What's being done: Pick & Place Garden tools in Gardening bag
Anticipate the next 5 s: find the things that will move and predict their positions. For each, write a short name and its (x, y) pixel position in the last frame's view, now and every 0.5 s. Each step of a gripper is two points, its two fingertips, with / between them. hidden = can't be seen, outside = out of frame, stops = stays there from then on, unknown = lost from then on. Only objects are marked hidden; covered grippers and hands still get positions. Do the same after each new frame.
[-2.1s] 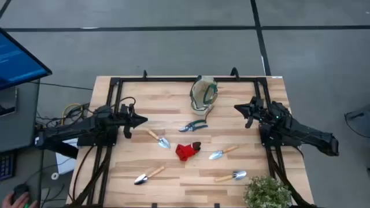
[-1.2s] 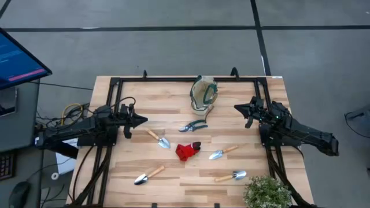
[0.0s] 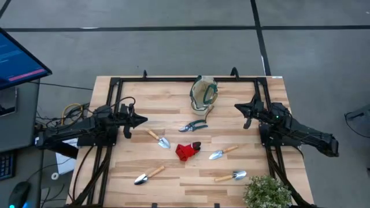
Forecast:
narrow trowel with wooden handle: (223, 153) (223, 153) (223, 153) (223, 153) (223, 153) (223, 153) (223, 153) (223, 152) (218, 145) (214, 115) (221, 78)
robot's left gripper: (148, 119)/(148, 119) (147, 119)/(147, 119) (147, 116)/(147, 116) (147, 113)/(147, 113) (147, 113)/(147, 113) (147, 112)/(147, 113) (148, 113)/(148, 113) (149, 113)/(149, 113) (149, 113)/(148, 113) stops
robot's right gripper: (234, 105)/(234, 105) (234, 106)/(234, 106) (233, 111)/(233, 111) (239, 107)/(238, 106) (223, 131)/(224, 126) (231, 148)/(230, 139) (227, 154)/(225, 144) (226, 156)/(224, 146) (222, 150)/(222, 148) (209, 111)/(209, 109) (222, 77)/(223, 75)

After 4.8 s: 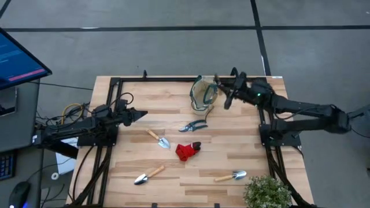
narrow trowel with wooden handle: (218, 83) (223, 73) (220, 72) (218, 73) (218, 73) (217, 73) (216, 72) (216, 71) (215, 72) (214, 74) (210, 75)
robot's left gripper: (147, 112)/(147, 112) (146, 107)/(146, 107) (145, 105)/(145, 105) (145, 105)/(145, 105) (145, 104)/(145, 104) (141, 97)/(141, 97) (149, 90)/(149, 90) (176, 89)/(176, 89) (188, 85)/(188, 85) (189, 86)/(189, 86) (190, 87)/(190, 87)
robot's right gripper: (218, 83)/(219, 82) (221, 74)/(222, 72) (218, 72)/(219, 71) (217, 72)/(218, 71) (217, 72)/(218, 71) (215, 71)/(216, 70) (215, 71)/(216, 70) (215, 72)/(216, 71) (214, 72)/(215, 71) (212, 74)/(213, 73) (209, 75)/(210, 74)

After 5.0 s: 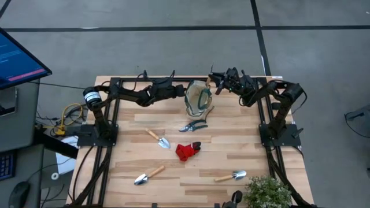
narrow trowel with wooden handle: (210, 75) (210, 76) (208, 81) (204, 83) (199, 85) (198, 86) (198, 86) (197, 86) (197, 87) stops
robot's left gripper: (190, 87)/(190, 87) (190, 86)/(190, 86) (190, 86)/(190, 86) (190, 86)/(190, 86) (190, 86)/(190, 86) (190, 85)/(190, 85) (190, 85)/(190, 85) (191, 86)/(191, 86) (187, 79)/(187, 79) stops
robot's right gripper: (209, 75)/(210, 74) (208, 77)/(208, 76) (207, 81)/(207, 79) (205, 85)/(206, 83) (205, 86)/(207, 81) (203, 80)/(206, 75) (193, 76)/(198, 69) (189, 80)/(194, 73) (191, 78)/(195, 72) (193, 78)/(194, 78) (193, 79)/(193, 79)

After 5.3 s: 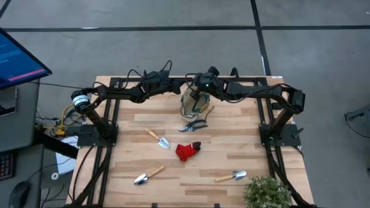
narrow trowel with wooden handle: (197, 90) (200, 90) (204, 91) (206, 94) (206, 94) (205, 95) (205, 95) (205, 95) (205, 95) (206, 94) (210, 91)
robot's left gripper: (186, 79)/(186, 79) (186, 79)/(186, 79) (186, 79)/(186, 79) (186, 79)/(186, 79) (186, 79)/(186, 79) (186, 79)/(186, 79) (186, 78)/(186, 78) (172, 76)/(172, 76) (170, 110)/(170, 110) (184, 117)/(184, 117) (193, 116)/(193, 116)
robot's right gripper: (196, 78)/(196, 78) (205, 78)/(205, 78) (207, 82)/(207, 82) (212, 86)/(212, 86) (212, 89)/(212, 89) (210, 91)/(210, 91) (211, 90)/(213, 88) (209, 91)/(213, 87) (218, 91)/(222, 87) (224, 92)/(229, 89) (224, 94)/(229, 90)

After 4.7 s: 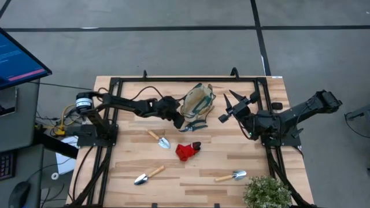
narrow trowel with wooden handle: (207, 93) (212, 89) (214, 86) stops
wide trowel with wooden handle: (159, 139) (159, 139) (159, 139) (159, 139) (159, 139) (159, 139) (159, 139) (159, 139) (160, 138) (163, 134) (172, 113)
beige and green gardening bag: (197, 102) (204, 99) (208, 96) stops
robot's left gripper: (188, 117)/(188, 117) (197, 114)/(197, 114) (202, 111)/(202, 111) (185, 110)/(185, 110) (148, 118)/(149, 121) (154, 133)/(151, 141) (160, 135)/(156, 142) (163, 136)/(159, 142) (166, 137)/(162, 143) (164, 139)/(163, 141) (176, 113)/(176, 115)
robot's right gripper: (224, 93)/(229, 90) (225, 93)/(229, 90) (224, 95)/(229, 92) (220, 103)/(227, 98) (220, 105)/(227, 99) (220, 106)/(226, 101) stops

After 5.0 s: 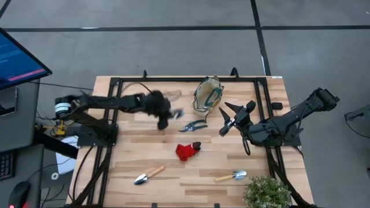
wide trowel with wooden handle: (172, 113) (175, 70) (173, 61) (183, 66) (193, 71) (196, 72) (196, 70) (192, 67) (197, 72) (202, 72) (203, 74)
robot's left gripper: (176, 113)/(176, 115) (174, 67)/(175, 68) (175, 60)/(175, 61) (191, 65)/(191, 67) (199, 70)/(198, 71) (203, 74)/(203, 76) (204, 78)/(204, 79) (194, 66)/(194, 68) (203, 71)/(203, 73) (206, 72)/(205, 73) (207, 73)/(207, 74)
robot's right gripper: (220, 107)/(225, 103) (218, 101)/(223, 97) (220, 92)/(224, 90) (221, 88)/(225, 86) (221, 87)/(226, 85) (222, 85)/(226, 83) stops

